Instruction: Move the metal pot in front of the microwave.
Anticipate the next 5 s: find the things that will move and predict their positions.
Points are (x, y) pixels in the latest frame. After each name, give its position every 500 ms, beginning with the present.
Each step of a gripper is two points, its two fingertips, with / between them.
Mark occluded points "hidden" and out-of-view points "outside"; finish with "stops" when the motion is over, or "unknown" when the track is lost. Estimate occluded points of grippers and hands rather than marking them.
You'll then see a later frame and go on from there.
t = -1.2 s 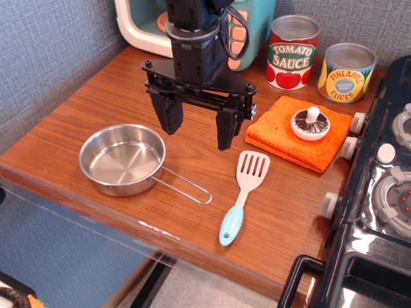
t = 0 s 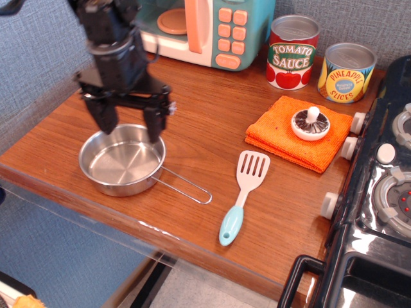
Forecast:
metal pot with wire handle: (125, 160) (125, 160) (125, 160) (125, 160) (127, 161) (132, 123) (134, 96) (133, 81) (129, 79) (127, 82) (127, 83)
black robot gripper: (108, 133)/(154, 142) (124, 151)/(171, 158) (139, 164)/(187, 170) (147, 173)/(175, 177) (156, 175)/(170, 178) (164, 131)/(175, 134) (163, 105)/(174, 107) (160, 92)/(169, 95) (153, 91)/(165, 94) (148, 95)/(167, 99) (141, 79)/(177, 83)

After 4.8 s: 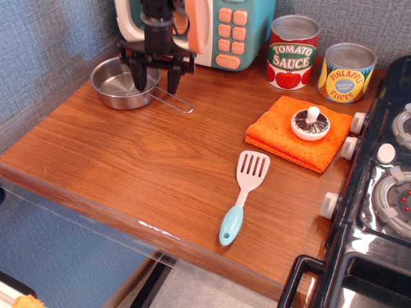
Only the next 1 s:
black robot gripper: (141, 90)/(171, 94) (142, 61)/(186, 66) (152, 87)/(196, 96)

